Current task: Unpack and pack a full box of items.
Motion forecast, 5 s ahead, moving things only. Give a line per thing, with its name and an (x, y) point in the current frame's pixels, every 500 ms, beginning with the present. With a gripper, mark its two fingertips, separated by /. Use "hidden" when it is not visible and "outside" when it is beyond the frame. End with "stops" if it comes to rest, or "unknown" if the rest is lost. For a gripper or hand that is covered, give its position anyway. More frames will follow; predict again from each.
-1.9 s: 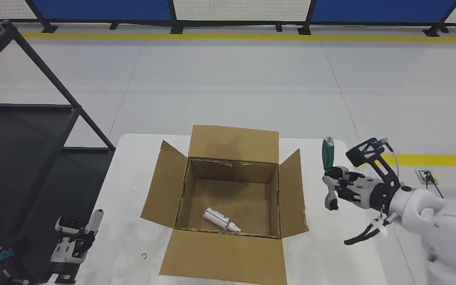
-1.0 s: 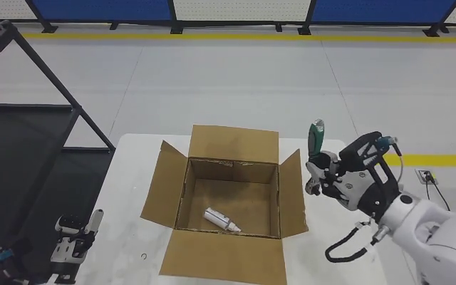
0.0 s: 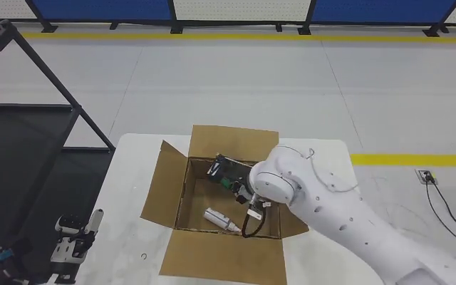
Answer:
robot's left gripper: (69, 217)/(101, 212) (69, 217)/(101, 212) (69, 217)/(101, 212) (69, 217)/(101, 212) (69, 217)/(101, 212) (69, 217)/(101, 212) (69, 217)/(101, 212) (69, 215)/(102, 211) (113, 198)/(155, 208) (144, 201)/(186, 218) (176, 204)/(217, 228)
robot's right gripper: (238, 192)/(239, 191) (238, 196)/(238, 195) (241, 203)/(241, 202) (240, 203)/(240, 202) (225, 207)/(244, 180) (219, 187)/(233, 169) (239, 184)/(285, 156) (245, 180)/(294, 155) (293, 169)/(326, 162) (275, 178)/(299, 167) (251, 187)/(273, 169)

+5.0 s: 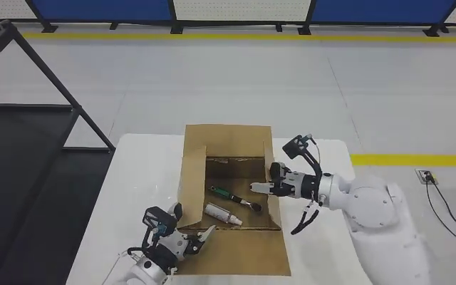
robot's left gripper: (176, 204)/(217, 228) (186, 201)/(224, 222) (186, 203)/(221, 215) (189, 203)/(221, 214) (187, 202)/(220, 211) (186, 202)/(220, 210) (185, 201)/(219, 211) (152, 194)/(180, 215) (106, 227)/(117, 258) (115, 232)/(128, 264) (132, 252)/outside
robot's right gripper: (251, 187)/(273, 169) (245, 193)/(267, 174) (238, 183)/(256, 176) (238, 185)/(256, 179) (236, 195)/(252, 181) (232, 199)/(251, 185) (230, 203)/(250, 187) (246, 180)/(263, 171) (266, 179)/(279, 170) (269, 167)/(279, 164) (269, 142)/(280, 144)

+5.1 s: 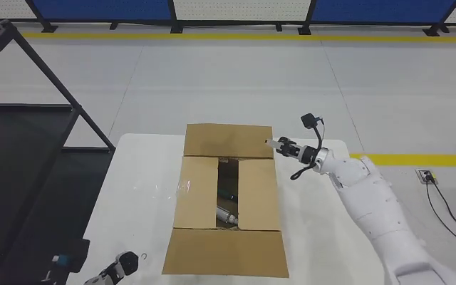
robot's left gripper: (135, 255)/outside (151, 273)/outside (163, 283)/outside (172, 266)/outside (177, 228)/(187, 266) (177, 227)/(188, 262) (186, 208)/(205, 224) (188, 200)/(209, 209) (182, 192)/(201, 201) (108, 192)/(109, 187) (98, 198)/(94, 190)
robot's right gripper: (266, 141)/(279, 144) (265, 140)/(271, 140) (263, 141)/(265, 136) (262, 158)/(262, 145) (261, 169)/(259, 158) (261, 168)/(260, 161) (263, 159)/(259, 166) (266, 158)/(258, 174) (259, 171)/(255, 185) (256, 170)/(255, 183) (255, 171)/(255, 185)

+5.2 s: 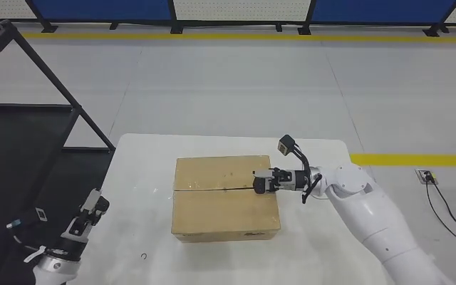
clear tape strip: (158, 194) (158, 194) (158, 194) (158, 194) (158, 194) (157, 193) (154, 192) (150, 195) (148, 196) (151, 196) (154, 196)
robot's left gripper: (99, 199)/(97, 191) (114, 214)/(128, 202) (112, 210)/(149, 215) (125, 206)/(164, 217) (143, 198)/(180, 214) (142, 192)/(180, 204) (123, 195)/(164, 196) (111, 199)/(153, 198) (83, 210)/(129, 208) (63, 216)/(112, 210) (80, 211)/(118, 205)
robot's right gripper: (255, 171)/(255, 185) (253, 173)/(254, 186) (252, 176)/(253, 187) (253, 177)/(254, 187) (253, 177)/(255, 188) (252, 179)/(254, 189) (251, 179)/(254, 189) (251, 179)/(254, 189) (248, 177)/(251, 188) stops

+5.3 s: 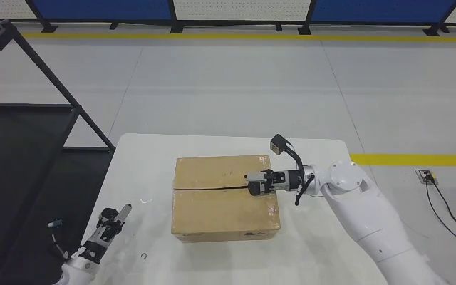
clear tape strip: (155, 197) (155, 197) (155, 197) (155, 197) (155, 197) (155, 194) (150, 191) (145, 189) (141, 187) (138, 185) (134, 183)
robot's left gripper: (111, 211)/(129, 206) (124, 217)/(133, 206) (138, 214)/(173, 215) (133, 209)/(172, 211) (138, 200)/(178, 206) (132, 192)/(173, 196) (107, 192)/(151, 186) (82, 199)/(128, 184) (73, 201)/(118, 181) (65, 197)/(108, 175) (61, 195)/(103, 171)
robot's right gripper: (247, 176)/(250, 186) (247, 176)/(250, 187) (247, 176)/(250, 187) (250, 176)/(252, 187) (251, 176)/(253, 187) (252, 177)/(254, 188) (250, 177)/(253, 188) (249, 177)/(252, 187) (238, 169)/(241, 183) (231, 167)/(236, 184) (230, 167)/(235, 183)

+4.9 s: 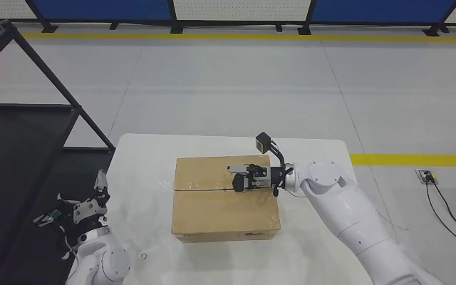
clear tape strip: (135, 183) (130, 181) (130, 180) (134, 177) (147, 175) (168, 173) (190, 174) (201, 177) (206, 181) (204, 188) (201, 194)
robot's left gripper: (62, 196)/(104, 172) (57, 192)/(95, 166) (55, 183)/(93, 159) (64, 174)/(105, 153) (89, 161)/(136, 148) (120, 156)/(170, 150) (162, 152)/(213, 153) (176, 151)/(230, 156) (184, 152)/(238, 158) (189, 151)/(245, 161) (99, 163)/(151, 167)
robot's right gripper: (230, 167)/(235, 183) (231, 167)/(236, 183) (231, 165)/(236, 182) (235, 165)/(239, 182) (242, 164)/(246, 181) (250, 168)/(255, 186) (249, 169)/(254, 186) (255, 172)/(259, 188) (256, 171)/(260, 188) (258, 172)/(261, 189) (263, 181)/(266, 190)

